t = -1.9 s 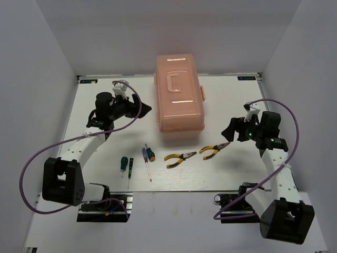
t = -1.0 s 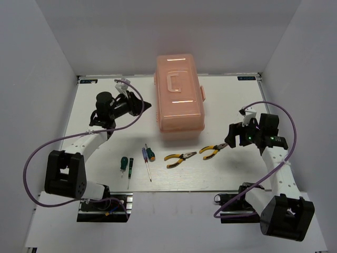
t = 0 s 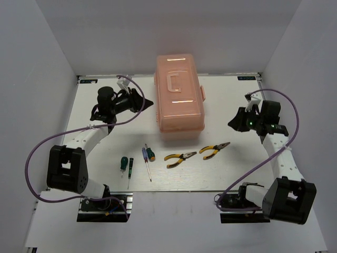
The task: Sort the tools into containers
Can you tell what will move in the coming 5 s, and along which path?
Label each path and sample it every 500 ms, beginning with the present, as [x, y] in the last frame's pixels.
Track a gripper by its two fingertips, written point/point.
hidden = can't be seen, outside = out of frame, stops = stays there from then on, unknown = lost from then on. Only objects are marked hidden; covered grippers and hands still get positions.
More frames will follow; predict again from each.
robot's left gripper: [149, 101]/[153, 102] [148, 93]/[152, 94] [145, 95]/[153, 96] [144, 95]/[153, 98] [146, 94]/[156, 95] [150, 91]/[158, 93] [154, 91]/[158, 92] [152, 84]/[159, 86] [156, 81]/[163, 83] [155, 87]/[163, 90] [154, 85]/[162, 88]
robot's right gripper: [229, 123]/[230, 123] [224, 92]/[229, 92] [193, 71]/[196, 71] [165, 81]/[172, 79] [165, 84]/[173, 82] [164, 86]/[172, 85] [169, 85]/[172, 85] [170, 85]/[172, 85] [169, 84]/[174, 85] [167, 83]/[173, 84] [167, 82]/[173, 82]

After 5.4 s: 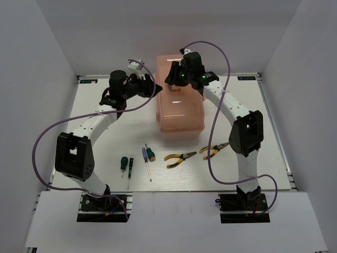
robot's left gripper: [154, 85]/[162, 87] [155, 84]/[163, 87] [158, 85]/[166, 87] [162, 84]/[170, 86] [164, 82]/[171, 84] [166, 82]/[173, 85] [167, 82]/[173, 83] [167, 81]/[173, 83] [168, 81]/[174, 82] [170, 83]/[175, 83] [174, 85]/[179, 85]

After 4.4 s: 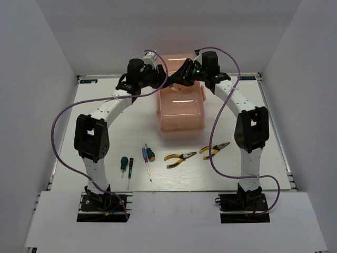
robot's left gripper: [169, 81]/[174, 82] [174, 85]/[178, 85] [174, 84]/[179, 83] [173, 80]/[179, 79] [173, 79]/[178, 79] [174, 80]/[177, 79] [174, 80]/[177, 79] [175, 80]/[178, 79] [174, 80]/[176, 79] [171, 79]/[173, 78] [159, 76]/[161, 75]
robot's right gripper: [169, 78]/[172, 81] [168, 78]/[171, 81] [174, 77]/[178, 79] [186, 80]/[192, 80] [205, 91]/[214, 93] [203, 98]/[211, 100] [202, 95]/[208, 97] [204, 95]/[205, 95] [205, 95]/[206, 95] [207, 94]/[208, 95] [209, 95]/[210, 95]

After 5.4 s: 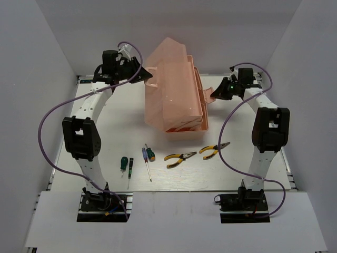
pink plastic toolbox: [177, 91] [175, 94] [174, 95] [175, 97] stops
robot's left gripper: [148, 77]/[151, 76] [134, 92]/[136, 91] [132, 97]/[134, 96] [115, 99]/[123, 94] [112, 104]/[122, 97] [107, 96]/[119, 90] [121, 121]/[128, 120] [128, 122]/[131, 123] [126, 120]/[135, 123] stops
robot's right gripper: [213, 96]/[214, 96] [222, 95]/[223, 95] [222, 96]/[223, 96] [224, 96]/[225, 97] [224, 96]/[227, 97] [226, 98]/[237, 101] [227, 130]/[227, 130] [217, 151]/[225, 143] [226, 152]/[227, 151] [217, 153]/[222, 153] [212, 155]/[218, 154]

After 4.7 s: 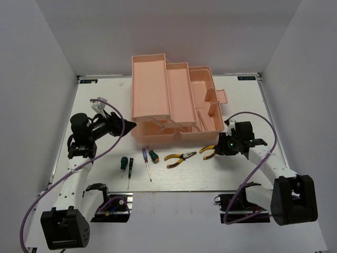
yellow-handled pliers: [214, 150] [215, 149] [216, 148] [216, 149] [216, 149] [217, 151] [219, 155] [219, 152] [218, 134] [215, 116] [208, 111]
robot's left gripper: [127, 120]/[135, 123] [127, 120]/[135, 123] [127, 120]/[135, 123] [127, 120]/[135, 123] [127, 120]/[135, 123] [127, 120]/[135, 123] [127, 120]/[135, 123] [131, 120]/[137, 124] [136, 123]/[137, 124] [140, 125]/[142, 127] [149, 132]/[151, 136]
robot's right gripper: [215, 152]/[221, 152] [211, 155]/[218, 154] [211, 153]/[217, 152] [202, 154]/[206, 147] [204, 153]/[207, 144] [206, 155]/[207, 150] [209, 156]/[209, 156] [209, 160]/[208, 159] [208, 138]/[208, 136] [206, 111]/[207, 110] [198, 104]/[199, 103]

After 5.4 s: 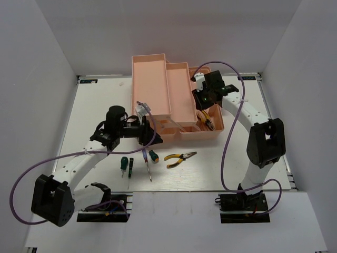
yellow-handled pliers: [180, 159] [180, 159] [180, 159] [181, 161] [186, 162] [215, 147] [215, 123] [210, 112] [202, 125] stops
robot's left gripper: [161, 137]/[163, 141] [171, 154]/[174, 159] [175, 161]/[180, 167] [174, 162]/[177, 166] [180, 168]/[181, 170] [208, 154]/[208, 156] [213, 126]/[215, 128] [211, 112]/[213, 113] [209, 108]/[215, 113] [177, 117]/[177, 117] [137, 147]/[147, 148]
robot's right gripper: [197, 108]/[201, 106] [211, 104]/[211, 104] [218, 125]/[224, 123] [219, 126]/[225, 124] [226, 124]/[226, 124] [234, 123]/[234, 123] [242, 124]/[242, 124] [238, 127]/[240, 126] [230, 129]/[244, 125] [230, 130]/[230, 130] [221, 135]/[227, 131]

